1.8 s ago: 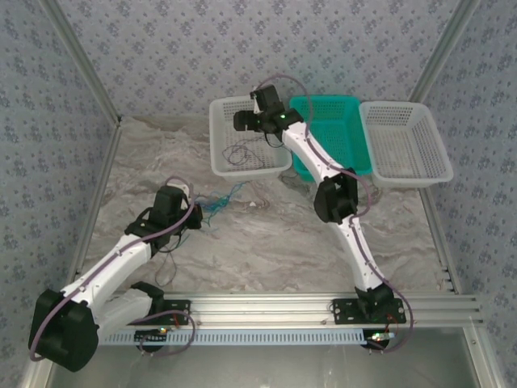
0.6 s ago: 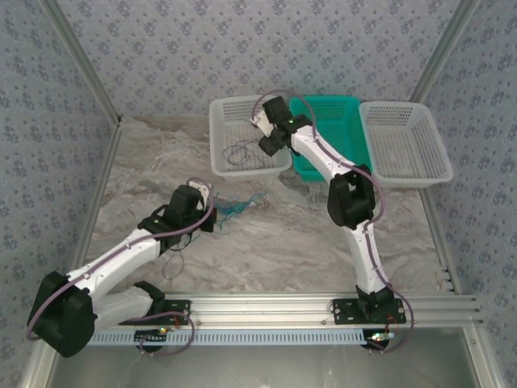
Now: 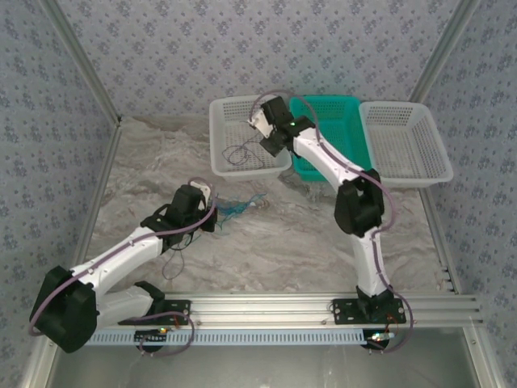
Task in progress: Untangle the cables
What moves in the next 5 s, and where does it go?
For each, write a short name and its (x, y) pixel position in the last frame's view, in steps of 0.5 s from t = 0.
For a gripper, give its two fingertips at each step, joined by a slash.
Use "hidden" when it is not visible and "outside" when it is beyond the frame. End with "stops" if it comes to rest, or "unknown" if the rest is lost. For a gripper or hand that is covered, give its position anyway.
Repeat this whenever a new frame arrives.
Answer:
thin black cable: (254, 149) (254, 149) (257, 150) (264, 149) stops
thin black cable: (190, 242) (190, 241) (191, 239) (212, 230) (241, 220) (254, 214) (262, 201) (256, 203) (242, 206) (225, 209) (201, 213)
green cable: (221, 216) (220, 214) (222, 212) (240, 209) (263, 203) (269, 203) (270, 196) (270, 198) (284, 214) (282, 228) (212, 237)
dark blue cable: (239, 205) (238, 203) (240, 201) (258, 196) (277, 187) (279, 185) (277, 180) (275, 183) (291, 199) (292, 213) (230, 221)
light blue cable: (228, 208) (227, 205) (229, 202) (249, 197) (272, 186) (277, 183) (276, 176) (274, 178) (291, 195) (291, 211) (219, 222)
light blue cable: (229, 211) (229, 208) (230, 207) (250, 201) (273, 191) (278, 188) (277, 182) (275, 185) (291, 202) (290, 218) (220, 228)
robot's left gripper: (214, 212)/(214, 212) (213, 210)/(214, 210) (212, 208)/(213, 208) (237, 200)/(238, 200) (270, 191)/(270, 191) (245, 186)/(258, 192) (224, 216)/(242, 232) (241, 187)/(257, 200) (231, 171)/(231, 171) (200, 183)/(201, 183) (190, 168)/(191, 168)
robot's right gripper: (272, 139)/(273, 139) (250, 88)/(250, 87) (244, 132)/(255, 119) (285, 159)/(307, 157) (276, 181)/(289, 190) (294, 175)/(295, 176) (287, 166)/(288, 166) (278, 165)/(279, 165) (296, 182)/(297, 182) (324, 209)/(329, 213) (301, 216)/(318, 222)

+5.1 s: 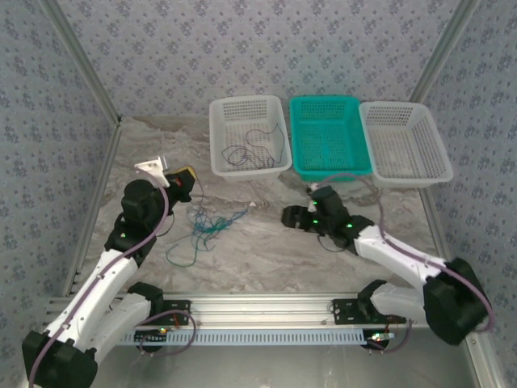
thin black cable: (196, 213) (197, 212) (198, 211) (189, 204) (182, 205) (176, 206) (174, 206) (173, 206) (170, 207) (167, 208) (164, 211)
green cable: (198, 238) (209, 239) (221, 240) (245, 220) (219, 213) (193, 206) (187, 205) (186, 204) (194, 205) (208, 208) (218, 213)
dark blue cable: (218, 222) (228, 224) (238, 226) (273, 216) (290, 221) (308, 225) stops
light blue cable: (204, 224) (216, 226) (229, 228) (254, 215) (223, 212) (191, 210) (185, 209) (183, 210) (192, 212) (209, 214) (227, 215)
light blue cable: (206, 230) (219, 231) (232, 233) (254, 220) (224, 221) (195, 222) (189, 222) (187, 222) (196, 224) (213, 228) (230, 226)
robot's left gripper: (190, 169)/(191, 168) (189, 164)/(190, 164) (187, 165)/(188, 165) (151, 171)/(152, 170) (127, 170)/(127, 170) (170, 164)/(170, 164) (175, 156)/(176, 156) (174, 156)/(175, 156) (174, 156)/(175, 156) (171, 158)/(172, 158) (108, 181)/(109, 180)
robot's right gripper: (285, 215)/(303, 218) (235, 208)/(253, 214) (245, 214)/(246, 215) (308, 217)/(308, 217) (356, 223)/(356, 223) (266, 199)/(285, 200) (199, 211)/(216, 210) (190, 210)/(199, 211) (185, 207)/(194, 208) (191, 210)/(191, 210) (257, 213)/(257, 213)

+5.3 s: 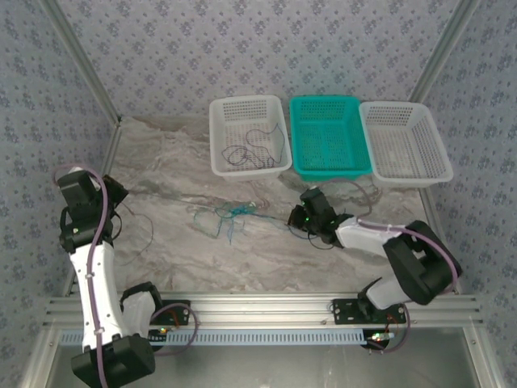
thin black cable: (161, 213) (184, 217) (211, 227) (217, 229) (225, 226) (284, 204) (287, 214) (287, 214) (287, 213) stops
green cable: (221, 217) (249, 229) (264, 220) (273, 217) (268, 196) (187, 171) (155, 170) (195, 187) (223, 198) (252, 209) (251, 210)
light blue cable: (238, 213) (271, 218) (286, 209) (285, 202) (297, 164) (385, 179) (368, 196) (353, 204) (345, 206) (336, 207) (334, 210)
light blue cable: (240, 220) (266, 224) (283, 217) (284, 210) (293, 173) (380, 206) (366, 204) (352, 213) (343, 216) (334, 220) (333, 222)
robot's left gripper: (113, 185)/(113, 184) (149, 190)/(156, 184) (213, 189)/(230, 197) (280, 191)/(296, 217) (274, 177)/(280, 180) (186, 179)/(187, 179) (160, 184)/(163, 183) (217, 190)/(242, 200) (245, 235)/(261, 233) (249, 241)/(260, 236) (250, 238)/(251, 238)
robot's right gripper: (293, 216)/(293, 216) (304, 186)/(305, 186) (285, 171)/(285, 170) (271, 169)/(271, 169) (313, 145)/(313, 145) (432, 135)/(432, 135) (373, 165)/(373, 165) (349, 146)/(349, 146) (348, 158)/(348, 158) (350, 163)/(350, 163) (351, 167)/(351, 167)

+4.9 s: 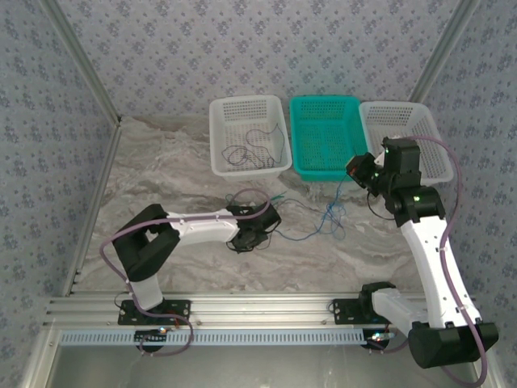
thin black cable: (286, 213) (284, 192) (279, 141) (271, 151) (263, 160) (256, 168) (253, 173) (256, 174) (269, 170) (279, 170) (279, 188)
dark blue cable: (310, 227) (308, 226) (307, 227) (289, 223) (271, 219) (255, 220) (251, 240) (249, 252) stops
light blue cable: (335, 209) (330, 217) (330, 219) (307, 212) (284, 204) (263, 196) (255, 186) (257, 177) (272, 172) (282, 174) (271, 197)
light blue cable: (334, 221) (333, 225) (334, 226) (310, 219) (286, 212) (265, 205) (257, 197) (261, 191) (282, 186) (294, 189) (274, 211)
robot's left gripper: (251, 239)/(251, 239) (261, 173)/(261, 173) (259, 127)/(260, 127) (241, 95)/(242, 95) (183, 96)/(183, 96) (181, 156)/(201, 145) (242, 193)/(265, 202) (245, 197)/(251, 199) (214, 209)/(215, 209) (230, 182)/(245, 188) (247, 205)/(258, 192)
robot's right gripper: (350, 165)/(351, 165) (338, 226)/(346, 234) (306, 183)/(334, 182) (289, 190)/(304, 183) (281, 181)/(281, 180) (272, 161)/(272, 161) (257, 155)/(257, 155) (292, 137)/(292, 137) (353, 121)/(353, 121) (309, 136)/(309, 136) (273, 155)/(273, 155)

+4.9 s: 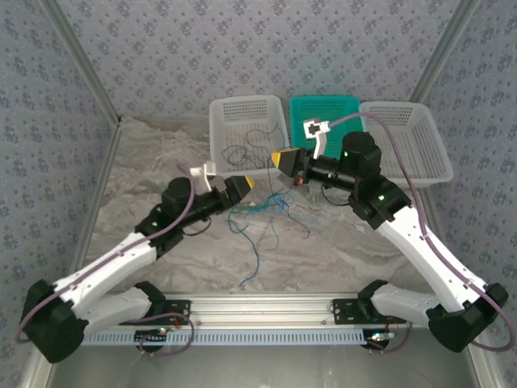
thin black cable: (281, 188) (276, 191) (287, 197) (322, 185) (373, 200) (358, 131) (314, 87) (262, 97) (259, 137) (258, 144) (258, 143)
light blue cable: (274, 200) (262, 191) (260, 199) (237, 194) (191, 220) (191, 225) (198, 230) (207, 230) (208, 226) (220, 216) (234, 206)
light blue cable: (275, 214) (271, 203) (267, 210) (250, 195) (203, 224) (202, 232) (208, 237) (216, 237) (214, 236) (227, 230) (242, 221)
robot's left gripper: (239, 192)/(252, 182) (256, 207)/(262, 196) (259, 187)/(265, 174) (235, 180)/(235, 179) (169, 217)/(170, 216) (161, 222)/(161, 221) (187, 216)/(188, 216) (199, 215)/(199, 215) (199, 208)/(200, 208) (225, 187)/(225, 187) (245, 182)/(246, 182)
robot's right gripper: (274, 155)/(274, 155) (274, 152)/(274, 152) (270, 155)/(270, 155) (305, 143)/(305, 143) (381, 153)/(381, 154) (377, 109)/(377, 109) outside (252, 40)/(253, 40) (235, 119)/(255, 129) (269, 140)/(285, 133) (239, 203)/(246, 197)

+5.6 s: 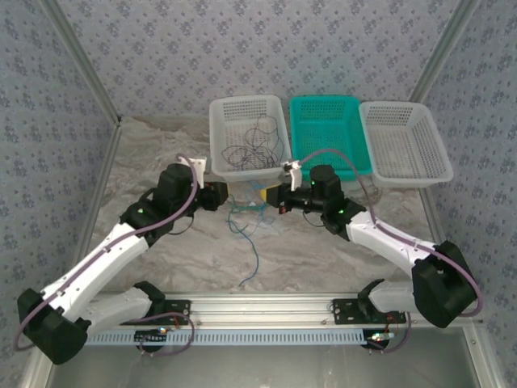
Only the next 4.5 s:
light blue cable: (251, 193) (256, 183) (251, 185) (245, 182) (260, 145) (295, 117) (316, 130) (317, 135) (318, 140) (318, 142)
light blue cable: (261, 212) (264, 211) (260, 213) (254, 221) (245, 231) (240, 234) stops
robot's left gripper: (217, 186)/(226, 187) (240, 201)/(253, 205) (235, 186)/(235, 186) (223, 177)/(223, 177) (242, 133)/(242, 133) (292, 85)/(293, 85) (310, 97)/(326, 100) (281, 90)/(307, 103) (221, 125)/(250, 141) (197, 176)/(225, 183)
robot's right gripper: (261, 193)/(261, 193) (266, 191)/(266, 191) (267, 193)/(268, 193) (270, 216)/(277, 214) (283, 221)/(290, 219) (324, 210)/(336, 212) (332, 219)/(346, 223) (295, 214)/(310, 213) (261, 219)/(272, 219) (265, 207)/(265, 207)

